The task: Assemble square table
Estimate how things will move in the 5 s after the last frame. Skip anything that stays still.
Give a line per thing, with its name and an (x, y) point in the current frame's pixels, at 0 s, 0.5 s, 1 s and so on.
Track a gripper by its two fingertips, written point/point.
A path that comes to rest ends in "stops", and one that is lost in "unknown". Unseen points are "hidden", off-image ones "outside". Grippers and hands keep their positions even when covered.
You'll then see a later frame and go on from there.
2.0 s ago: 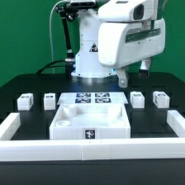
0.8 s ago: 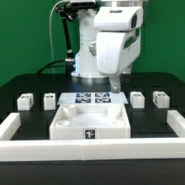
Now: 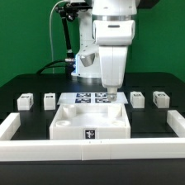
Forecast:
white square tabletop: (90, 122) (90, 122) (90, 122) (90, 122) (90, 122) (90, 121) (89, 120) (92, 121) (103, 122) (109, 124) (126, 127)
gripper: (112, 100)/(111, 89) (110, 101)/(108, 90) (102, 102)/(101, 91) (94, 105)/(95, 94) (95, 113)/(96, 101) (96, 112)/(96, 105) (96, 109)/(96, 107) (97, 109)/(97, 107) (109, 111)/(109, 110) (110, 112)/(110, 111) (124, 115)/(124, 114)

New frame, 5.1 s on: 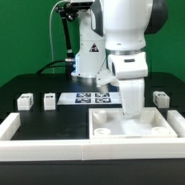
white square tabletop: (130, 128) (141, 128) stops
gripper: (129, 116)/(128, 114) (138, 115)/(137, 114) (139, 118)/(135, 111) (139, 121)/(134, 109) (134, 108)/(135, 97) (137, 97)/(143, 89) (135, 96)/(151, 89) (145, 94)/(169, 90) (147, 92)/(173, 90) (155, 93)/(179, 90) (153, 93)/(177, 91)

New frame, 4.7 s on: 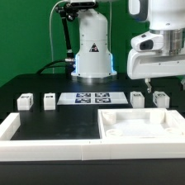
white table leg with tags: (161, 100) (161, 100) (161, 100) (161, 100) (162, 100) (162, 100) (162, 98) (161, 90) (161, 84) (164, 79) (168, 75)
gripper: (155, 92)/(179, 90) (152, 92)/(175, 90) (153, 92)/(176, 90) (152, 96)/(175, 94) (150, 97)/(172, 95) (156, 96)/(166, 95) (156, 96)/(166, 95) (152, 77)/(162, 76) (154, 80)/(164, 79) (156, 74)/(168, 73) (160, 73)/(172, 72)

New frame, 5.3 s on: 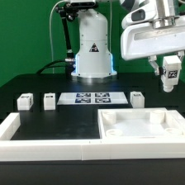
white table leg with tags: (171, 73) (175, 73) (175, 73) (177, 80) (179, 84) (179, 89) (177, 95) (176, 102) (175, 109) (174, 112) (174, 114)
gripper: (163, 74)/(175, 72) (167, 75)/(180, 72) (167, 75)/(180, 72) (169, 83)/(182, 80) (169, 85)/(182, 82) (171, 86)/(183, 84) (167, 98)/(181, 95) (166, 108)/(180, 105) (165, 109)/(179, 107) (163, 116)/(177, 114) (163, 117)/(177, 115)

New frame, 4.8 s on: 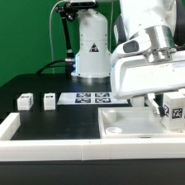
gripper: (163, 116)/(177, 114) (155, 118)/(183, 113) (157, 108)/outside (158, 102)/outside (159, 102)/outside (159, 102)/outside (154, 102)/outside (156, 103)/outside (158, 105)/outside (166, 103)/(181, 100) (166, 103)/(181, 100)

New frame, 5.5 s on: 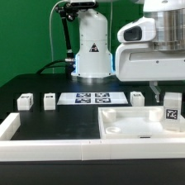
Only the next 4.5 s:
gripper: (165, 102)/(182, 102) (167, 100)/(182, 103) (171, 100)/(183, 104) (162, 100)/outside (161, 104)/outside (161, 107)/outside (165, 107)/(183, 100) (166, 105)/(180, 102) (163, 105)/(180, 103) (165, 103)/(180, 104)

